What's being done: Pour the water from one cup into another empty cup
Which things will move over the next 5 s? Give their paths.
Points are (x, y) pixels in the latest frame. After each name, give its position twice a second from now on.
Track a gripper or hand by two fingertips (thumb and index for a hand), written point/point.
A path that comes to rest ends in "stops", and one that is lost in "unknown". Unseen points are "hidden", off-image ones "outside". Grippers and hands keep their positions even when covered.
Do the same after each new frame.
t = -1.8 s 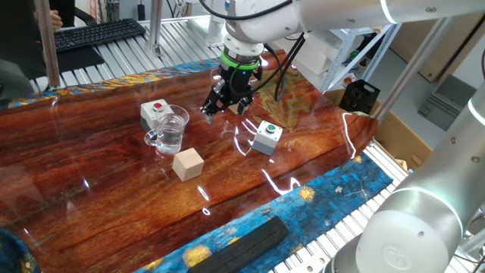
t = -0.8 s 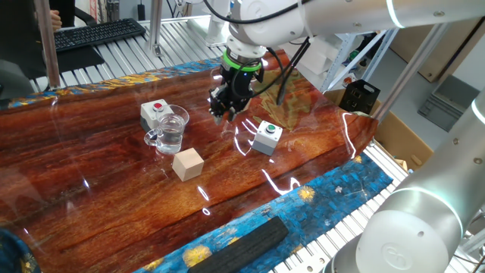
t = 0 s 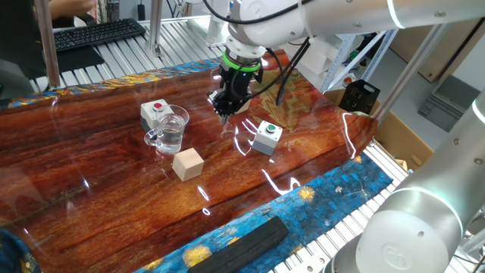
gripper: (221, 122)/(221, 122) (216, 124)/(216, 124) (207, 124)/(207, 124) (198, 121)/(198, 121) (189, 120)/(195, 119) (179, 119)/(195, 115) (167, 117)/(200, 111) (163, 116)/(196, 111) (161, 117)/(194, 112) stops

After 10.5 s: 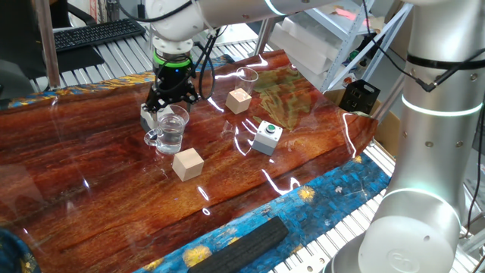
human hand: outside outside outside outside outside outside outside outside (88, 1)/(105, 11) (85, 3)/(98, 13) (83, 5)/(93, 14)
gripper: (155, 119)/(187, 112) (156, 122)/(188, 115) (156, 125)/(188, 118) (157, 125)/(189, 117) (156, 126)/(188, 118) (157, 126)/(188, 119) (158, 126)/(187, 120) (158, 126)/(187, 119) (158, 127)/(188, 119) (161, 126)/(191, 119) (166, 123)/(196, 117)

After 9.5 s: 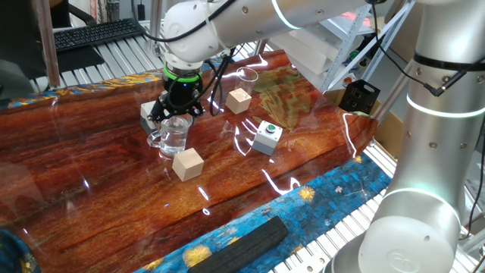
glass mug with water: (173, 135) (172, 135) (172, 136) (172, 136) (172, 136) (172, 136) (173, 135) (176, 133) (181, 131) (187, 129) (192, 127)
human hand: outside outside outside outside outside outside (102, 2)/(111, 2) (91, 4)/(99, 8) (84, 5)/(90, 12) stops
gripper: (158, 129)/(190, 124) (157, 129)/(189, 125) (156, 130)/(188, 125) (156, 130)/(188, 125) (157, 131)/(185, 125) (157, 131)/(186, 125) (157, 130)/(186, 125) (161, 129)/(189, 125) (167, 128)/(196, 123) (172, 125)/(200, 122) (177, 120)/(206, 118)

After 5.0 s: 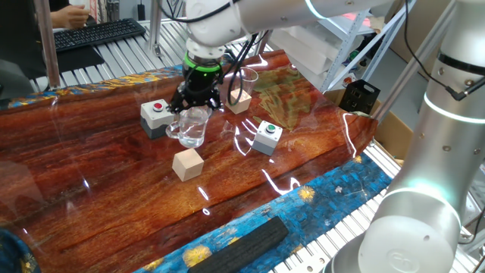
glass mug with water: (192, 127) (199, 120) (206, 114) (210, 110) (214, 106) stops
gripper: (181, 117)/(209, 114) (188, 109)/(217, 107) (195, 105)/(223, 105) (201, 97)/(229, 99) (204, 94)/(231, 98) (204, 93)/(231, 99) stops

